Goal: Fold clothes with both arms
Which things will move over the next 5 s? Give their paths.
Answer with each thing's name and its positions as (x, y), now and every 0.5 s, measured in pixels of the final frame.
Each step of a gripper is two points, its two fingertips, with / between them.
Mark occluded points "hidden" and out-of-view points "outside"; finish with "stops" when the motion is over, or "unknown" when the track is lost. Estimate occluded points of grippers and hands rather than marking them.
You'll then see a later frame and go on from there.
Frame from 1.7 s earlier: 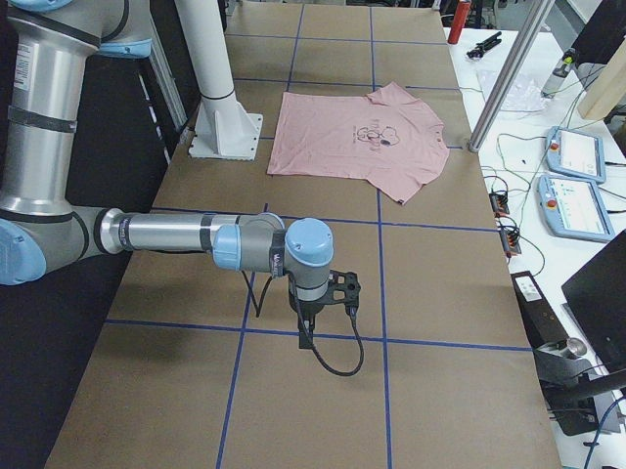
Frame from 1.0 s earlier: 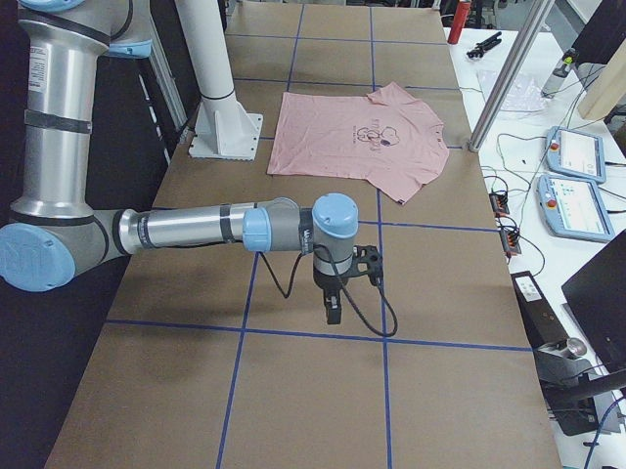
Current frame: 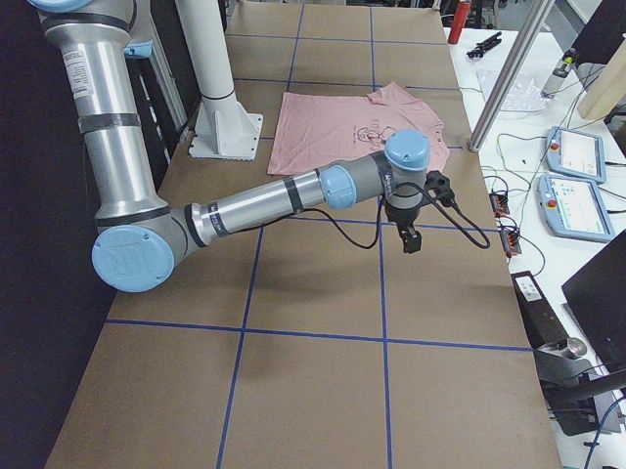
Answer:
robot's left gripper: outside (407, 3)/(397, 11) (403, 25)/(393, 32) stops
robot's right gripper: (393, 221)/(407, 249) (409, 180)/(419, 206) (419, 179)/(423, 201) (407, 185)/(409, 203) (404, 191)/(406, 204) (403, 194)/(404, 205) (400, 196)/(401, 204) (404, 193)/(404, 193) (406, 165)/(406, 166) (398, 148)/(398, 148) (400, 140)/(400, 151)

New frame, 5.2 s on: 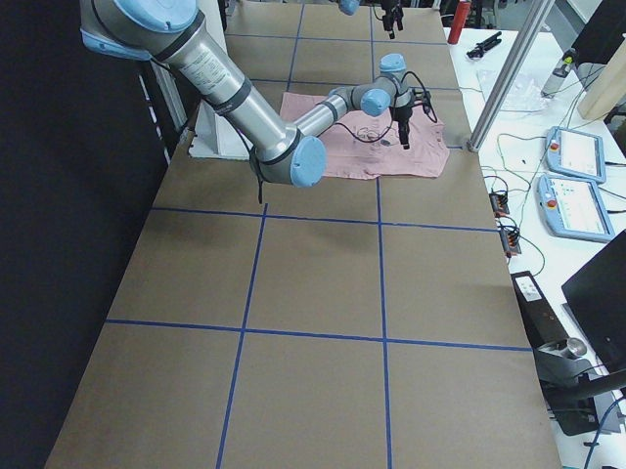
robot's left gripper: (400, 33)/(392, 41) (396, 56)/(393, 63) (396, 77)/(396, 83) (395, 83)/(395, 88) (393, 84)/(393, 90) (392, 86)/(392, 90) (393, 88)/(393, 88) (399, 94)/(399, 94) (394, 110)/(395, 111) (391, 106)/(391, 114) (376, 88)/(373, 98)
robot's right gripper: (406, 134)/(406, 149) (418, 149)/(424, 168) (414, 160)/(422, 181) (414, 161)/(421, 182) (414, 162)/(421, 183) (414, 163)/(421, 184) (414, 163)/(421, 183) (413, 164)/(421, 184) (413, 164)/(420, 184) (410, 160)/(417, 181) (371, 147)/(372, 167)

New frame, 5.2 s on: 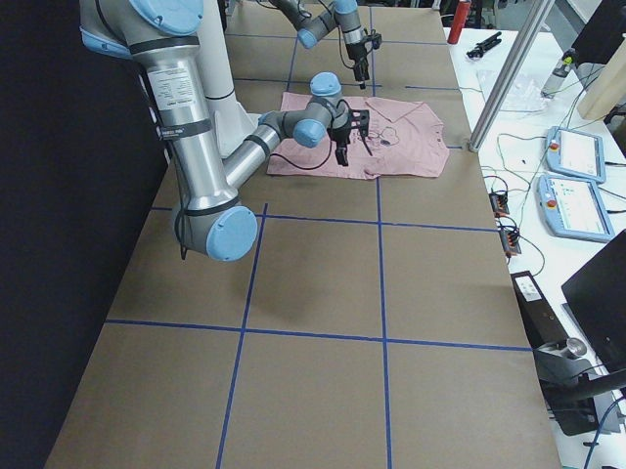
robot's left gripper: (366, 83)/(362, 91) (331, 80)/(329, 86) (300, 93)/(300, 98) (290, 94)/(291, 99) (286, 96)/(286, 100) stops
robot's right gripper: (347, 145)/(345, 166) (301, 147)/(294, 166) (283, 147)/(276, 164) (281, 147)/(274, 164) (281, 147)/(274, 164) (281, 146)/(274, 163) (279, 150)/(273, 162) (280, 155)/(274, 166) (279, 162)/(273, 172) (278, 166)/(273, 175) (277, 168)/(273, 173)

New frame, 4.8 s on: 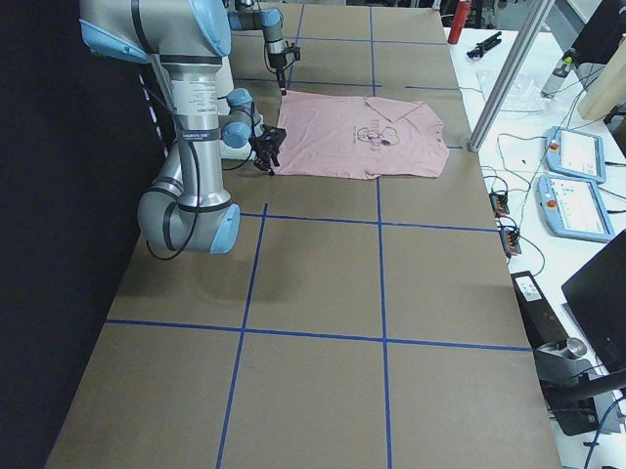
robot's left gripper: (284, 97)/(284, 97) (284, 97)/(284, 97) (281, 90)/(281, 90) (270, 53)/(270, 53) (287, 53)/(287, 53) (328, 71)/(328, 71) (357, 70)/(357, 70) (369, 82)/(369, 82) (373, 84)/(372, 89) (370, 70)/(368, 82) (346, 69)/(344, 79)
robot's right gripper: (278, 167)/(273, 175) (275, 169)/(275, 170) (275, 160)/(275, 160) (268, 127)/(268, 127) (281, 115)/(281, 115) (330, 129)/(330, 129) (360, 135)/(360, 135) (381, 155)/(381, 155) (392, 162)/(390, 170) (395, 145)/(394, 161) (393, 143)/(393, 160)

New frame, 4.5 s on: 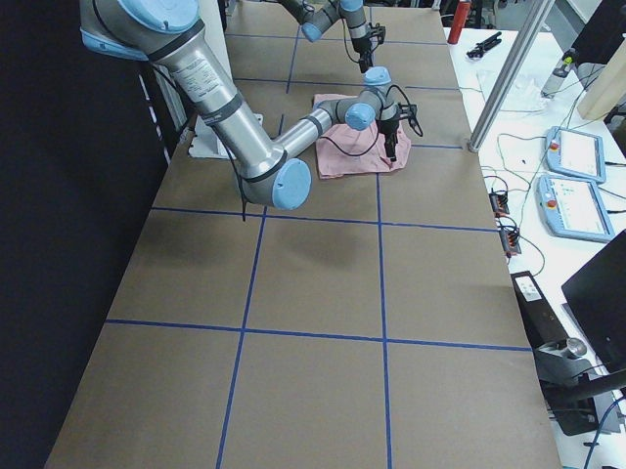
pink Snoopy T-shirt: (360, 136) (360, 136) (360, 136) (360, 136) (360, 136) (360, 136) (360, 136) (360, 136) (361, 135) (369, 127) (377, 119)
robot's left gripper: (370, 70)/(367, 81) (345, 70)/(343, 79) (325, 88)/(326, 95) (318, 94)/(318, 101) (315, 99)/(315, 103) (315, 99)/(315, 103) (315, 99)/(315, 102) (315, 99)/(315, 102) (315, 100)/(315, 100) (332, 89)/(332, 89) (379, 80)/(379, 80)

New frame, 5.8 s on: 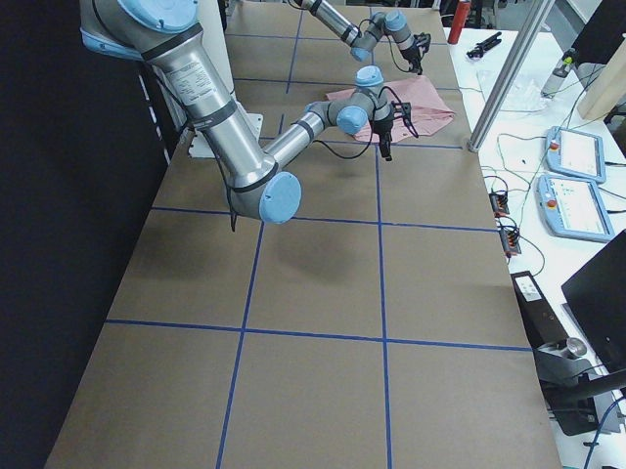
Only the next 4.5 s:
pink Snoopy T-shirt: (395, 108) (395, 108) (395, 108) (395, 108) (395, 108) (395, 109) (393, 110) (383, 121) (371, 130) (355, 134)
robot's left gripper: (419, 75)/(419, 77) (416, 67)/(411, 78) (415, 65)/(410, 77) (414, 65)/(409, 76) (414, 64)/(409, 76) (413, 64)/(408, 75) (412, 64)/(407, 75) (412, 63)/(407, 75) (413, 64)/(407, 75) (408, 68)/(404, 78)
robot's right gripper: (389, 143)/(389, 160) (385, 132)/(380, 148) (376, 128)/(370, 141) (368, 128)/(362, 139) (365, 132)/(361, 141) (364, 137)/(362, 141) (363, 137)/(363, 137) (358, 146)/(357, 146) (324, 154)/(324, 154) (300, 149)/(300, 149)

